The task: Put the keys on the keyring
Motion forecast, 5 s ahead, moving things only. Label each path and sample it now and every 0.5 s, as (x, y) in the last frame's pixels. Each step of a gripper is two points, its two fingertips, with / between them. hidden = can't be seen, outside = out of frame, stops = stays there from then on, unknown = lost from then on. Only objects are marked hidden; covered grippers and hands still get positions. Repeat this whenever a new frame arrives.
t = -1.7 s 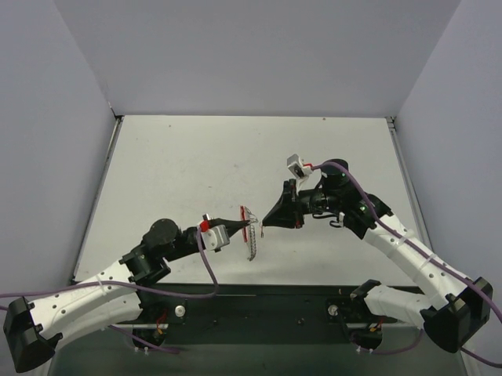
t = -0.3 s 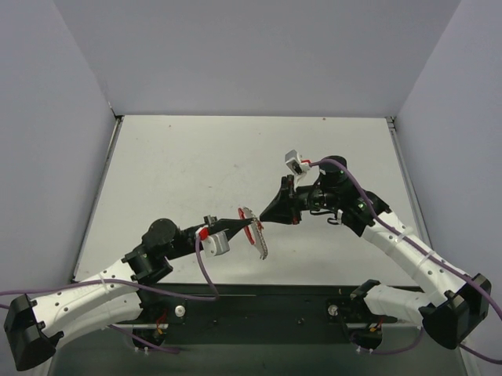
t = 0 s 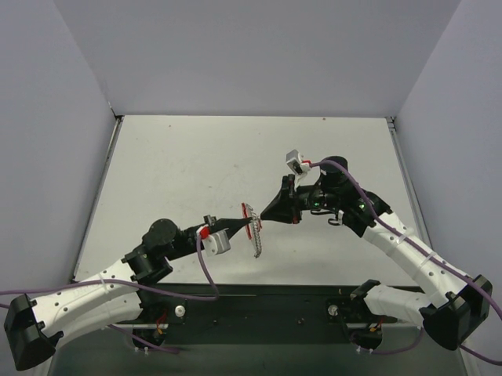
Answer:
metal keyring holder with red handle: (252, 230) (248, 231) (245, 241) (238, 250) (241, 244) (247, 245) (252, 253) (254, 259) stops
small key with red tag: (261, 224) (262, 229) (262, 230) (264, 236) (269, 236) (270, 236) (270, 235) (271, 235) stops
robot's left gripper: (252, 219)/(252, 219) (247, 220)/(247, 220) (245, 226)/(245, 226) (241, 232)/(241, 232) (244, 226)/(244, 226) (245, 214)/(245, 214) (229, 241)/(237, 250) (227, 230)/(246, 245) (227, 247)/(245, 254) (232, 261)/(241, 263) (233, 261)/(240, 263)
robot's right gripper: (260, 216)/(261, 214) (263, 222)/(263, 220) (263, 223)/(263, 221) (264, 229)/(265, 227) (269, 230)/(270, 229) (272, 228)/(273, 227) (272, 228)/(273, 227) (272, 228)/(273, 227) (275, 225)/(277, 224) stops

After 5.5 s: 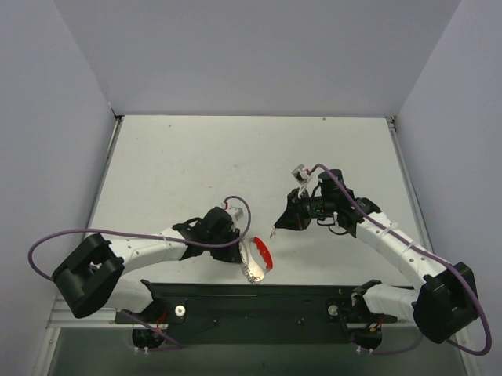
robot's left gripper: (236, 259)/(240, 260) (234, 256)/(242, 258) (235, 258)/(241, 260) (236, 260)/(241, 261) (236, 259)/(244, 261) (242, 264)/(249, 266) (252, 273)/(260, 277) (252, 277)/(258, 280) (252, 278)/(253, 278) (253, 259)/(253, 259) (253, 251)/(253, 252)

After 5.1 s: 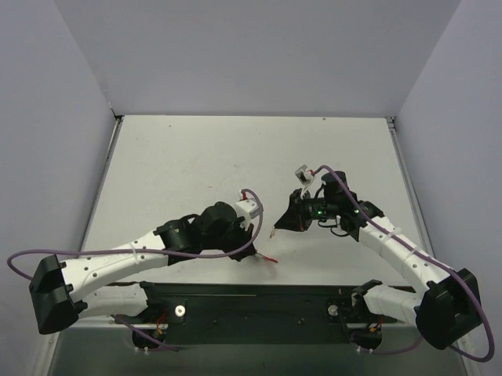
metal keyring holder with red handle: (259, 255) (266, 249) (268, 245) (265, 254) (264, 262) stops
robot's left gripper: (254, 251)/(255, 251) (249, 250)/(249, 250) (240, 248)/(242, 248) (229, 240)/(237, 241) (233, 246)/(242, 247) (232, 256)/(240, 258) (230, 255)/(238, 260) (231, 256)/(239, 263) (234, 259)/(242, 266) (240, 260)/(242, 262) (237, 259)/(237, 259)

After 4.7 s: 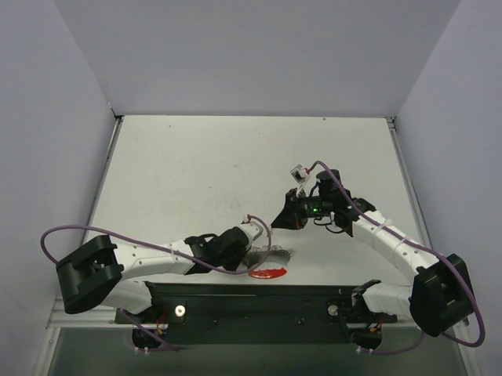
metal keyring holder with red handle: (267, 261) (265, 260) (262, 255) (260, 242) (260, 240) (260, 241) (262, 243) (254, 246) (256, 248) (256, 239) (254, 238)
small key with red tag: (270, 231) (270, 231) (270, 229) (270, 225) (270, 225) (271, 228) (271, 230) (266, 223) (262, 224) stops
robot's left gripper: (239, 261)/(239, 261) (237, 259)/(237, 259) (239, 249)/(239, 249) (252, 234)/(252, 234) (254, 224)/(254, 224) (255, 226)/(255, 226) (258, 231)/(258, 231) (260, 231)/(260, 231) (258, 227)/(258, 227) (255, 222)/(255, 222) (256, 221)/(256, 221)
robot's right gripper: (272, 225)/(273, 223) (272, 225)/(273, 223) (272, 223)/(273, 222) (272, 214)/(273, 213) (274, 219)/(274, 217) (274, 223)/(274, 221) (272, 223)/(273, 221) (267, 216)/(267, 214) (264, 216)/(264, 214) stops

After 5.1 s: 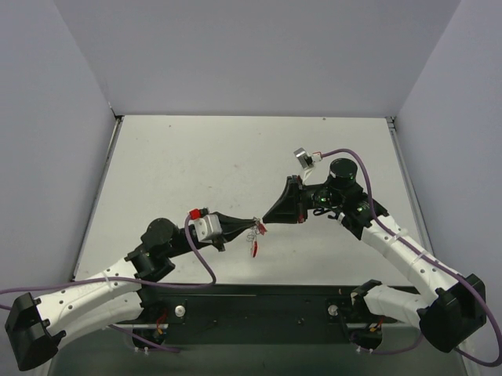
metal keyring holder with red handle: (253, 237) (258, 234) (255, 237) (256, 241) (257, 241) (256, 243) (255, 244) (254, 246) (256, 246) (254, 252) (253, 256)
small key with red tag: (262, 227) (262, 228) (262, 228) (261, 228) (261, 228) (261, 230) (261, 232) (261, 234) (260, 237) (263, 239) (259, 245)
robot's left gripper: (255, 221)/(255, 221) (255, 221)/(255, 221) (252, 221)/(252, 221) (254, 225)/(254, 225) (254, 226)/(254, 226) (254, 230)/(254, 230) (254, 230)/(254, 230) (253, 231)/(253, 231) (254, 232)/(254, 232) (248, 240)/(248, 240) (249, 244)/(249, 244)
robot's right gripper: (263, 220)/(263, 218) (263, 220)/(263, 218) (263, 220)/(262, 218) (262, 220)/(262, 218) (262, 220)/(262, 218) (261, 220)/(261, 218) (261, 224)/(261, 223) (262, 226)/(262, 225) (262, 229)/(262, 227) (263, 231)/(263, 230) (260, 238)/(260, 237)

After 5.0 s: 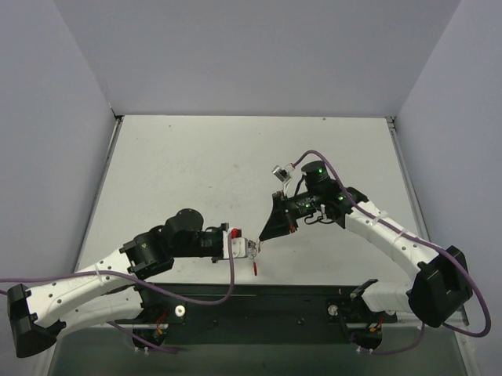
small key with red tag: (259, 245) (257, 247) (256, 248) (256, 251) (255, 250) (254, 250) (254, 250) (254, 248) (252, 249) (251, 251) (249, 254)
robot's right gripper: (260, 238)/(260, 237) (256, 240)/(256, 239) (255, 241)/(255, 240) (256, 244)/(256, 243) (255, 243)/(255, 242) (255, 244)/(255, 243) (255, 243)/(255, 242) (253, 241)/(253, 241) (254, 242)/(254, 241) (251, 250)/(251, 249) (249, 247)/(250, 246)

